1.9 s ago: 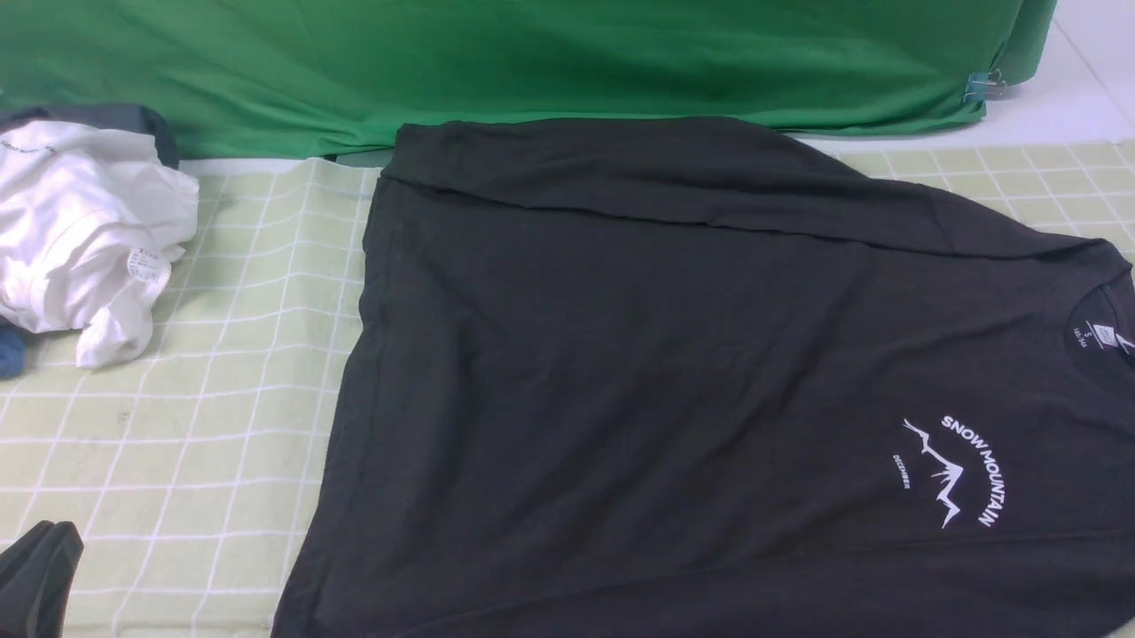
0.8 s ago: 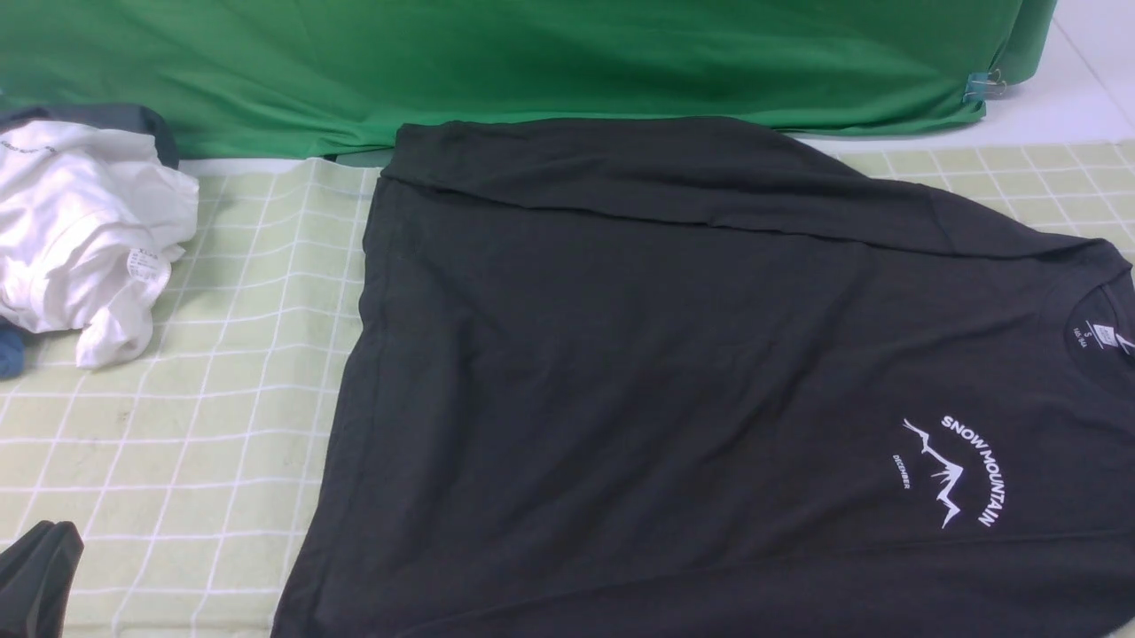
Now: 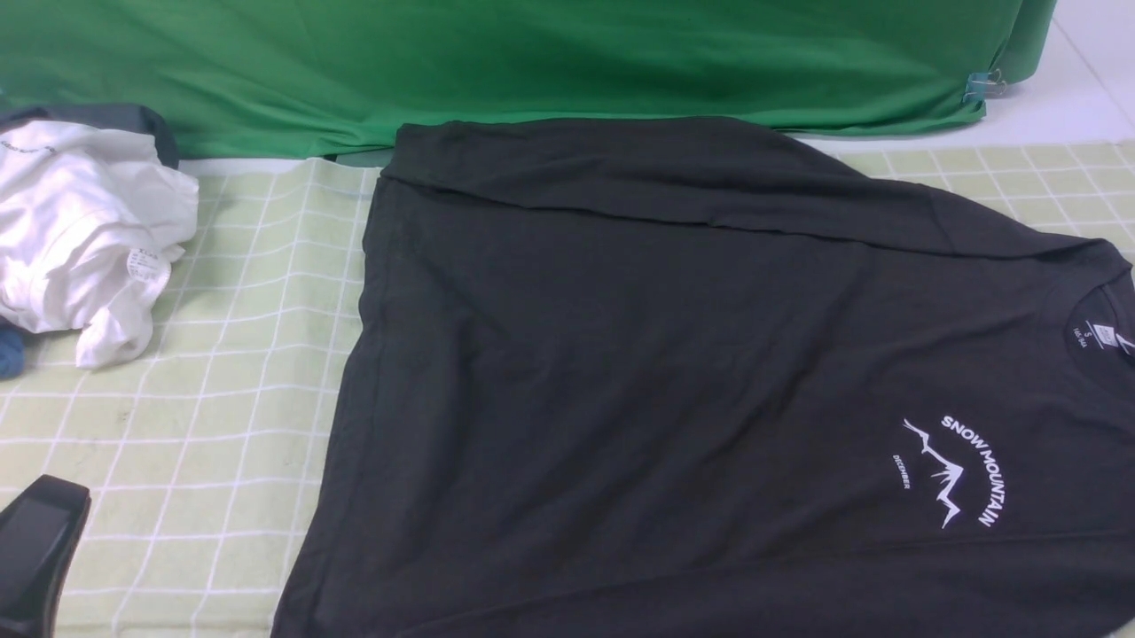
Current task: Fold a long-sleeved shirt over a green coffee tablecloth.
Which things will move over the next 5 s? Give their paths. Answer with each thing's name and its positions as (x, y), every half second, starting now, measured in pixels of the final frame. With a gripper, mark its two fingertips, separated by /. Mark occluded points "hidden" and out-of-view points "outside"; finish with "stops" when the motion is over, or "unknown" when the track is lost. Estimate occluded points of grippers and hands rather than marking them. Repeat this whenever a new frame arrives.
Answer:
black long-sleeved shirt: (706, 408) (706, 408) (706, 408) (706, 408) (706, 408) (706, 408) (706, 404) (687, 387) (677, 378) stops
robot's left gripper: (65, 497)/(65, 495) (6, 466)/(6, 464) (200, 496)/(203, 495) outside outside outside outside (323, 215)/(325, 215) (381, 224)/(383, 224) (334, 212)/(341, 210) (335, 103)/(372, 82)

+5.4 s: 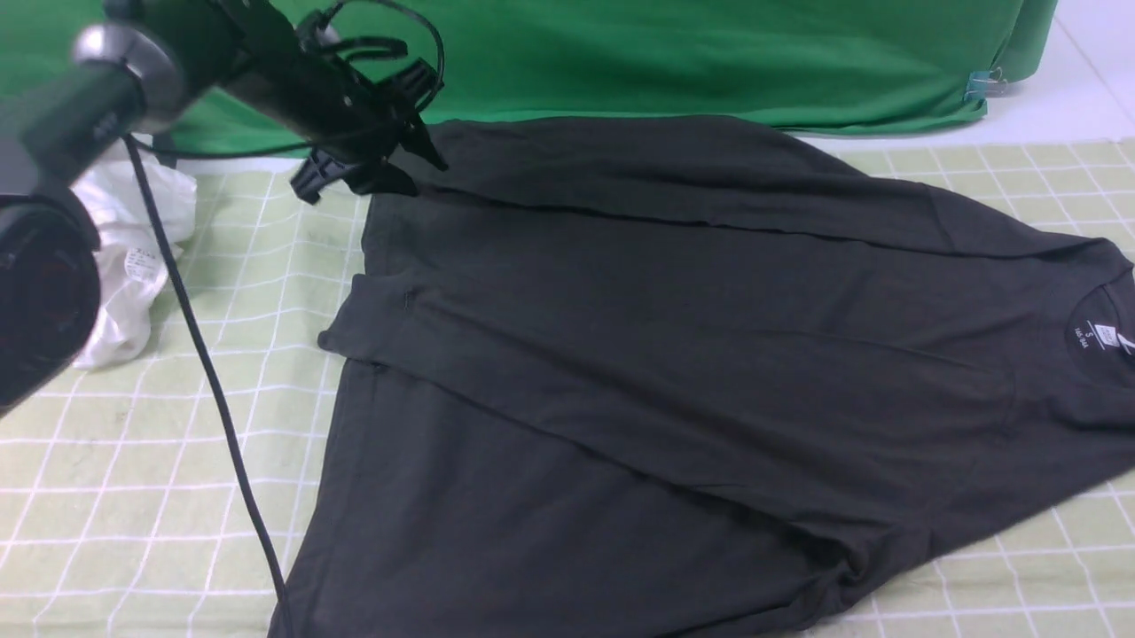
black long-sleeved shirt: (677, 378) (677, 378) (677, 378) (679, 379) (676, 393) (672, 402) stops
robot's left gripper: (414, 184)/(439, 163) (426, 193)/(443, 167) (421, 169)/(432, 148) (434, 143)/(435, 141) (367, 78)/(370, 76) (364, 387)/(367, 385) (335, 407)/(351, 399) (204, 390)/(282, 385) outside outside outside
robot's right gripper: outside outside outside outside outside outside outside outside outside (990, 529)/(1021, 506) (841, 622)/(871, 563)

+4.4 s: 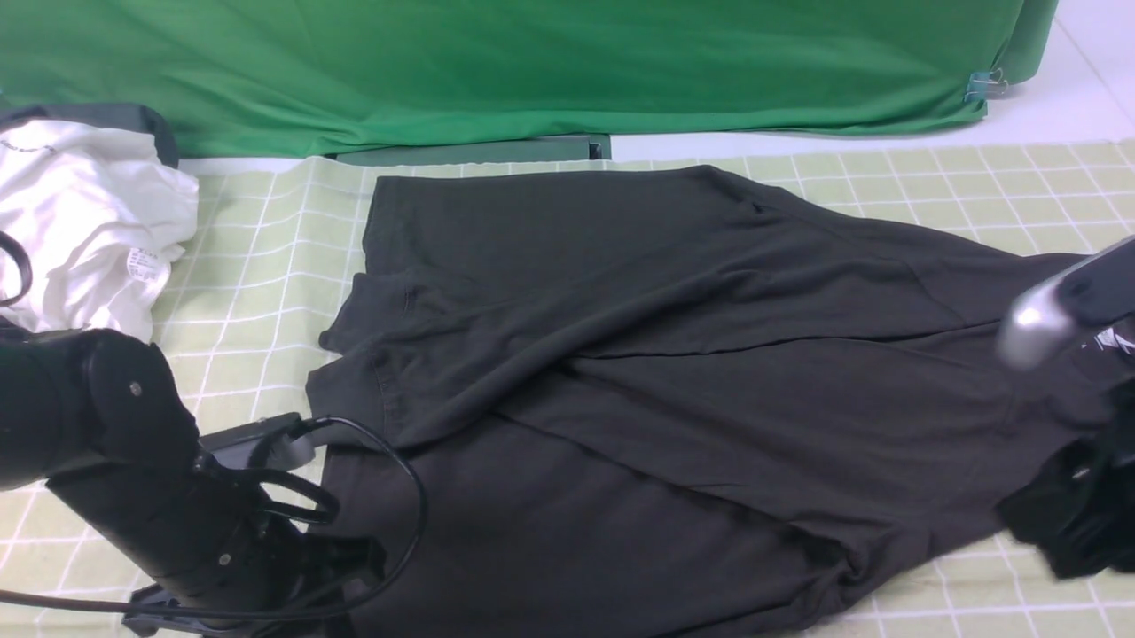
black long-sleeved shirt: (670, 402) (670, 402) (670, 403) (673, 404) (684, 403) (695, 401) (696, 395) (686, 365) (686, 341) stops
robot's left gripper: outside outside (307, 618)/(311, 618) (289, 628)/(293, 628) outside (315, 551)/(319, 550) (371, 332)/(374, 331) (359, 286)/(362, 285) (342, 254)/(344, 254) (333, 239)/(344, 237) (317, 131)/(356, 123)
robot's right gripper: (1012, 513)/(1044, 491) (853, 626)/(883, 569) (831, 603)/(857, 538) (872, 626)/(874, 618) outside (902, 467)/(908, 461) (830, 352)/(836, 347) (803, 252)/(808, 248) (766, 238)/(773, 233) (754, 237)/(784, 211) (872, 64)/(874, 63)

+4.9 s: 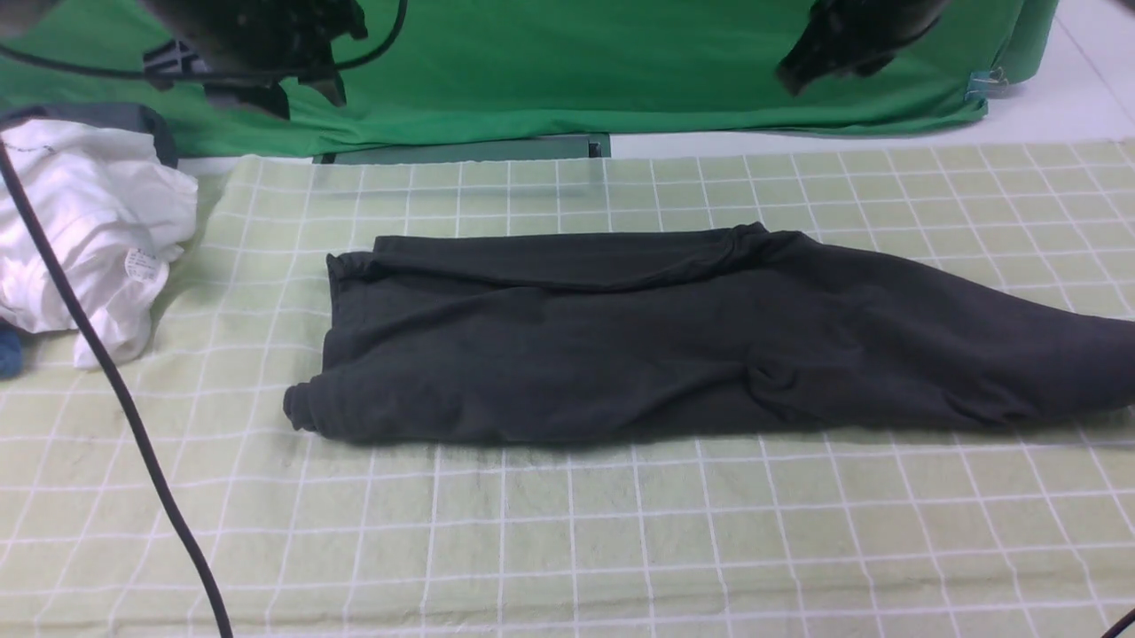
robot's left gripper: (292, 107)/(341, 96) (368, 274)/(369, 274) (371, 232)/(372, 232) (295, 132)/(296, 132) (331, 237)/(353, 231) (336, 255)/(367, 246) (353, 237)/(356, 236) (347, 212)/(351, 211) (291, 175)/(330, 168) (303, 172)/(349, 160) (311, 178)/(356, 164)
robot's right gripper: (838, 59)/(849, 49) (772, 269)/(772, 269) (692, 228)/(692, 228) (850, 93)/(852, 92) (1017, 172)/(1019, 171) (1001, 240)/(1002, 239) (999, 236)/(1001, 235) (1061, 249)/(1064, 248) outside outside outside

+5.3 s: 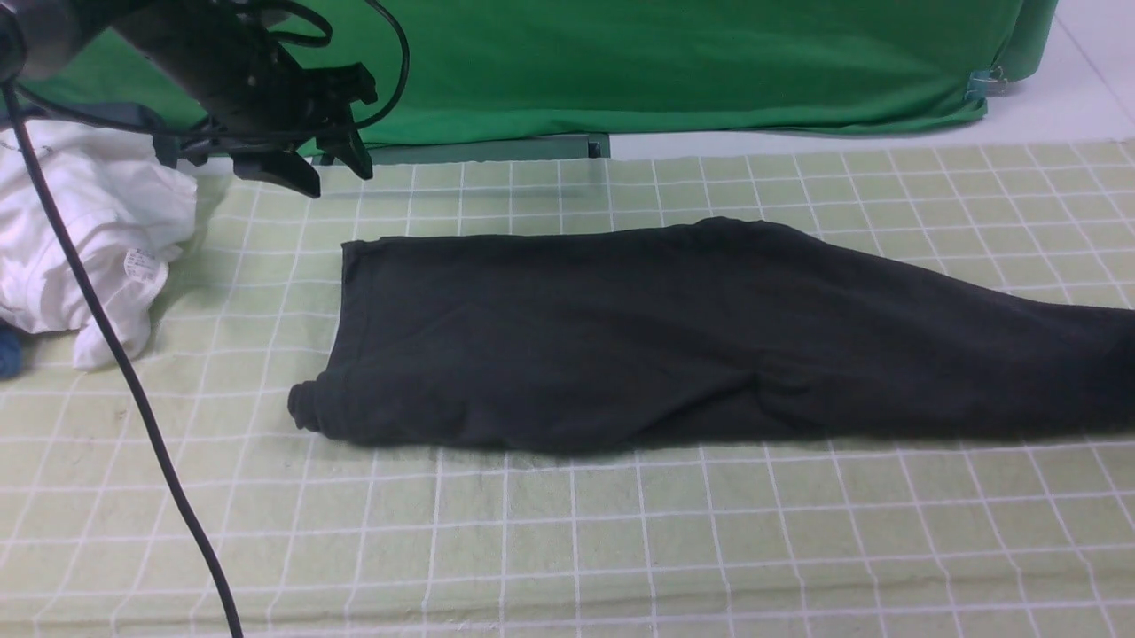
black long-sleeved shirt: (693, 340) (693, 340) (693, 340) (760, 330) (719, 331) (627, 337) stops
robot's left gripper: (320, 185)/(365, 170) (326, 183)/(371, 170) (340, 176)/(382, 164) (332, 95)/(334, 94) (339, 206)/(341, 206) (353, 194)/(360, 191) (339, 196)/(368, 187) (505, 218)/(525, 214) (441, 353)/(451, 355) (328, 327)/(339, 329) (311, 272)/(323, 273)
robot's right gripper: outside outside (1130, 365)/outside outside (759, 93)/(769, 95) (472, 262)/(488, 262) (475, 235)/(537, 229) (837, 157)/(838, 157) (1026, 156)/(1027, 155) outside outside

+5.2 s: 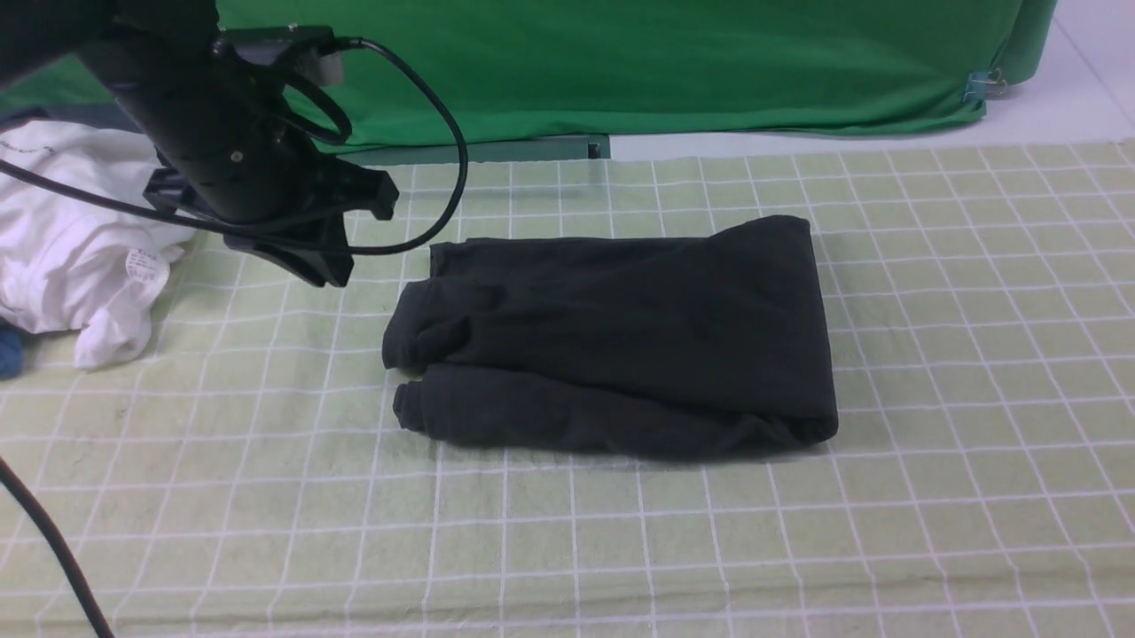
robot's left gripper: (327, 271)/(339, 272) (339, 260)/(350, 261) (347, 228)/(359, 229) (349, 222)/(361, 223) (349, 226)/(361, 227) (342, 255)/(355, 256) (341, 269)/(355, 270) (282, 196)/(297, 199) (102, 150)/(123, 157) (139, 419)/(141, 420) (95, 451)/(97, 452)

